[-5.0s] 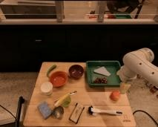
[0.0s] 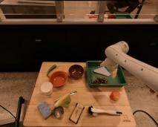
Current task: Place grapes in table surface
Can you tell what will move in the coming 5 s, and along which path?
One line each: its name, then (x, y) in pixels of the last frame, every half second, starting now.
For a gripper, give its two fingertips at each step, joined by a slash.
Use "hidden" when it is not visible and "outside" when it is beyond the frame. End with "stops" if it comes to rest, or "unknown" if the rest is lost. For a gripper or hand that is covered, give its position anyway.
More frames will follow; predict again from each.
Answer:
robot's right gripper: (113, 77)/(101, 66) (113, 76)/(100, 66) (112, 76)/(98, 68) (112, 76)/(97, 69) (110, 76)/(96, 70) (109, 78)/(95, 71) (109, 79)/(95, 72) (109, 79)/(96, 73) (110, 80)/(96, 74) (110, 81)/(97, 75) (111, 81)/(97, 75)

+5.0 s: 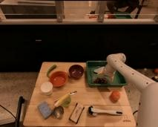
robot's right gripper: (111, 81)/(97, 75) (112, 82)/(98, 76) (109, 81)/(102, 78) (107, 79)/(106, 79) (108, 77)/(107, 76) (109, 78)/(102, 76) (108, 76)/(101, 74) (108, 77)/(98, 74) (108, 78)/(98, 74) (112, 79)/(98, 74) (113, 80)/(98, 76)

